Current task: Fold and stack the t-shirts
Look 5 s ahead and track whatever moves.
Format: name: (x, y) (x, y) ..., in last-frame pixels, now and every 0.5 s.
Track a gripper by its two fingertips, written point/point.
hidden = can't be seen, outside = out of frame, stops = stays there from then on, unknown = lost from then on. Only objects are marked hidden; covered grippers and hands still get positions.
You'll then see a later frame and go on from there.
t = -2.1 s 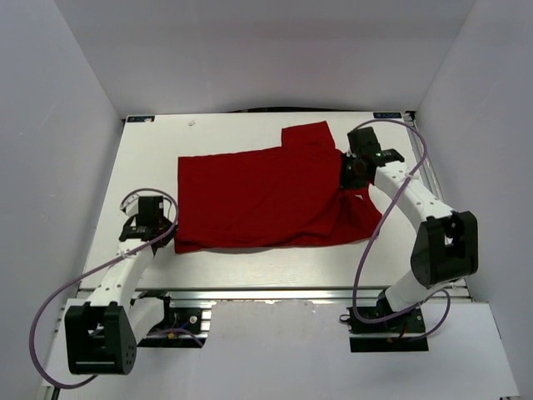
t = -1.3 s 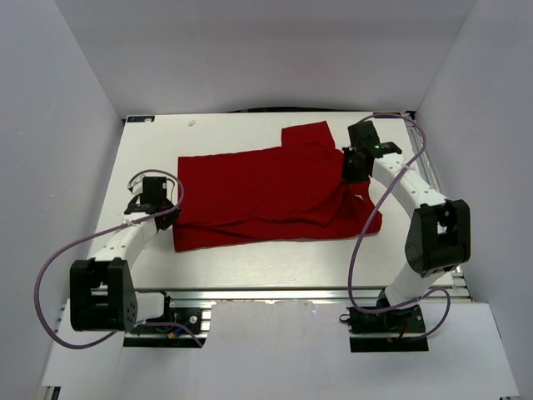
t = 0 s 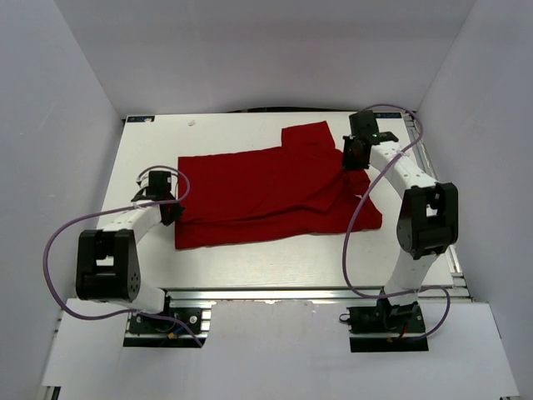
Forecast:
robot's left gripper: (177, 217)/(177, 217) (177, 213)/(177, 213) (166, 195)/(177, 186) (165, 198)/(177, 189) (176, 226)/(186, 217) (182, 232)/(186, 228) (181, 230)/(181, 230) (173, 225)/(175, 223) (162, 186)/(172, 178) (177, 162)/(188, 154) (181, 155)/(192, 148)
robot's right gripper: (347, 169)/(347, 169) (336, 162)/(336, 162) (328, 155)/(348, 154) (349, 166)/(360, 167) (346, 205)/(360, 206) (353, 212)/(353, 212) (353, 223)/(353, 223) (346, 225)/(361, 228) (337, 166)/(356, 167) (320, 129)/(338, 129) (319, 123)/(339, 124)

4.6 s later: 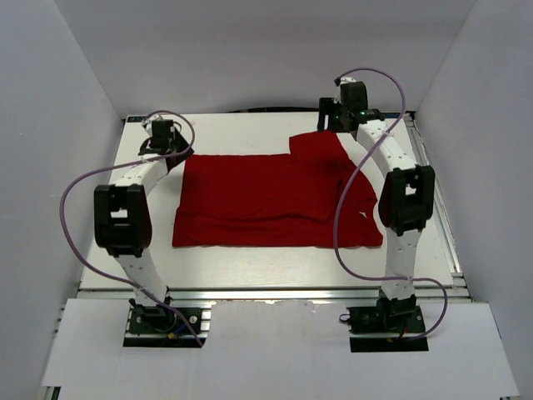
robot's left gripper: (178, 159)/(190, 151) (181, 157)/(192, 149) (182, 155)/(191, 149) (186, 154)/(193, 149) (182, 161)/(189, 156) (184, 161)/(187, 159) (185, 161)/(187, 160) (187, 160)/(187, 160) (186, 144)/(186, 144) (183, 142)/(183, 142) (185, 163)/(185, 163)
robot's right gripper: (319, 127)/(339, 127) (320, 125)/(339, 126) (321, 130)/(339, 133) (321, 129)/(338, 131) (320, 129)/(337, 131) (321, 129)/(337, 131) (323, 132)/(329, 132) (325, 135)/(325, 135) (324, 130)/(324, 130) (333, 129)/(333, 129) (341, 142)/(341, 142)

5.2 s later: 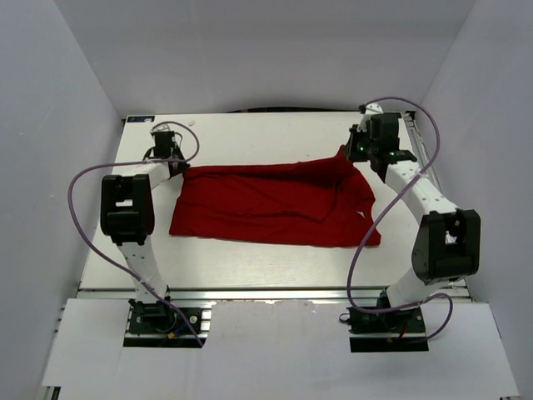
red t-shirt: (279, 202) (277, 207) (276, 210) stops
robot's left gripper: (182, 168)/(182, 168) (173, 168)/(173, 168) (177, 180)/(177, 180) (177, 178)/(177, 178) (176, 184)/(176, 184) (169, 189)/(176, 186) (158, 155)/(167, 150) (185, 181)/(192, 178) (191, 189)/(197, 186) stops
robot's right gripper: (345, 150)/(345, 150) (349, 174)/(349, 174) (353, 190)/(353, 190) (354, 207)/(354, 207) (356, 217)/(356, 217) (348, 227)/(365, 231) (353, 210)/(369, 214) (348, 209)/(356, 211) (345, 194)/(355, 195) (352, 184)/(362, 187) (356, 192)/(360, 194)

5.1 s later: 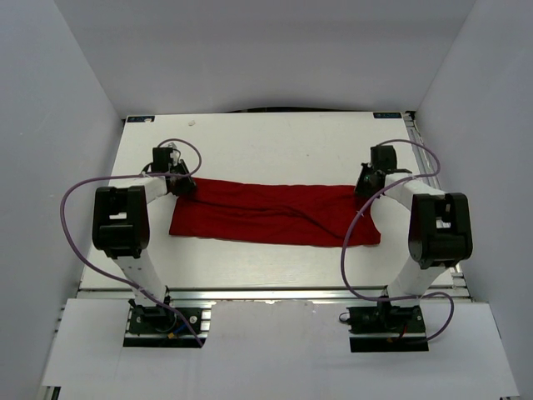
robot's left gripper: (190, 189)/(196, 186) (190, 189)/(195, 186) (181, 173)/(191, 168) (170, 176)/(176, 173) (172, 189)/(178, 186) (181, 192)/(182, 191) (181, 191)/(181, 191) (179, 187)/(179, 187) (179, 188)/(179, 188) (180, 189)/(180, 189) (181, 199)/(181, 199)
robot's right gripper: (358, 193)/(358, 193) (363, 196)/(363, 196) (365, 174)/(382, 180) (327, 186)/(335, 186) (313, 198)/(320, 198) (314, 201)/(322, 201) (316, 202)/(321, 202) (321, 201)/(322, 201) (321, 198)/(321, 198) (328, 200)/(328, 200) (325, 227)/(325, 227)

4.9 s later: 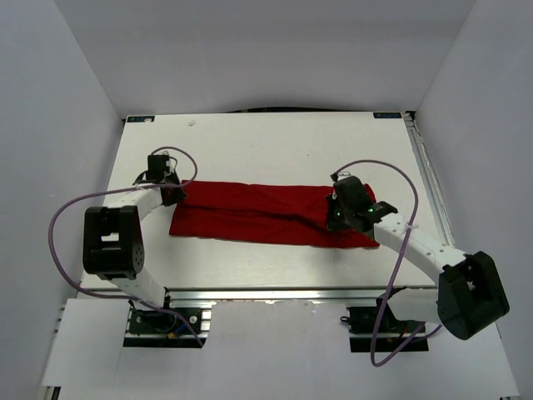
red t-shirt: (276, 214) (276, 214) (276, 214) (275, 212) (273, 207) (276, 202) (286, 209) stops
robot's left gripper: (181, 199)/(181, 199) (171, 188)/(177, 185) (175, 171)/(181, 168) (199, 202)/(202, 201) (209, 212)/(211, 211) (250, 235)/(252, 234) (287, 261)/(290, 260) (269, 250)/(276, 246) (254, 169)/(265, 162) (269, 160)/(275, 157) (270, 158)/(276, 155)
robot's right gripper: (326, 223)/(326, 223) (321, 238)/(325, 238) (325, 214)/(338, 214) (340, 212)/(344, 213) (317, 186)/(323, 187) (287, 154)/(293, 154) (280, 153)/(290, 153) (288, 117)/(303, 116) (319, 163)/(324, 163) (317, 207)/(324, 206) (309, 240)/(316, 238)

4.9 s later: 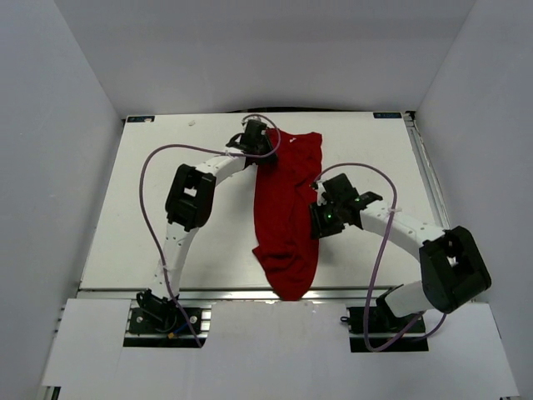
red t-shirt: (288, 211) (282, 202) (271, 191) (266, 186) stops
robot's left gripper: (271, 160)/(277, 158) (268, 145)/(271, 143) (243, 133)/(245, 130) (239, 123)/(248, 115) (218, 205)/(229, 199) (233, 238)/(245, 234) (239, 250)/(247, 247) (250, 250)/(250, 250) (241, 251)/(241, 251) (237, 252)/(237, 252) (234, 254)/(234, 254)
robot's right gripper: (311, 237)/(318, 235) (303, 239)/(310, 237) (297, 224)/(304, 221) (289, 228)/(296, 225) (298, 243)/(304, 241) (281, 248)/(287, 246) (269, 249)/(275, 247) (258, 248)/(264, 245) (268, 245)/(268, 245) (277, 258)/(279, 257) (292, 255)/(297, 254)

